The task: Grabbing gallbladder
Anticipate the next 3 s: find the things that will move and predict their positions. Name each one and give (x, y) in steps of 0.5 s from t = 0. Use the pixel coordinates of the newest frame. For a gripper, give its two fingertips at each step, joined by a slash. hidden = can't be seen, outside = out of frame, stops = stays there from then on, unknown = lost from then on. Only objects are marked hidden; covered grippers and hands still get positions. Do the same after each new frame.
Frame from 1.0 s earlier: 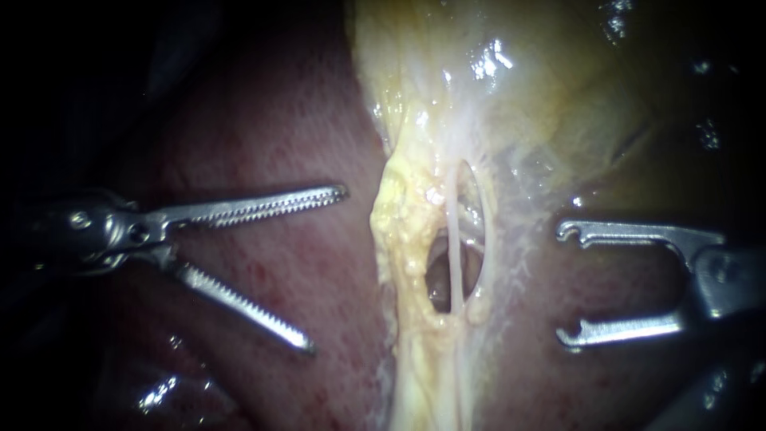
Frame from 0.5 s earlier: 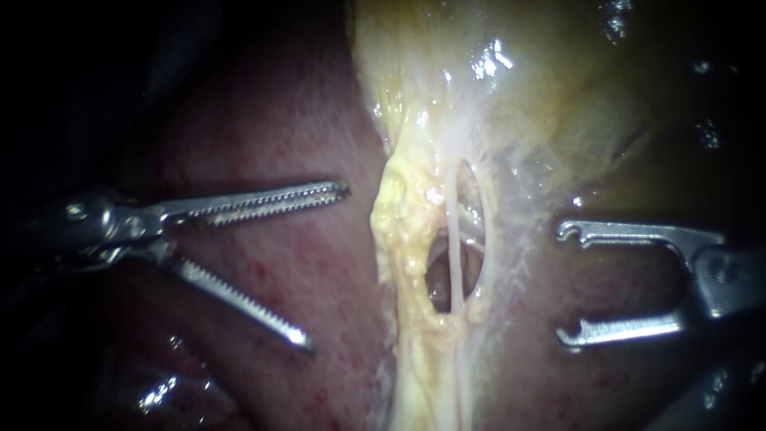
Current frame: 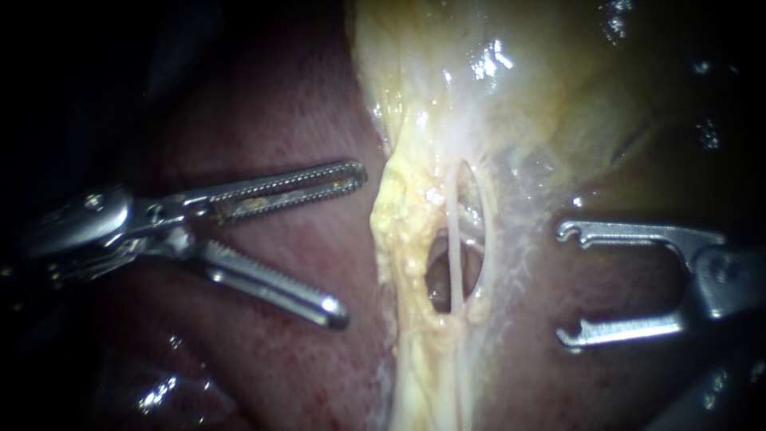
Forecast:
left gripper: (364, 174)/(346, 320) (394, 180)/(384, 291) (416, 189)/(419, 243) (412, 189)/(415, 218) (407, 189)/(410, 193) (388, 194)/(391, 198) (389, 194)/(393, 198)

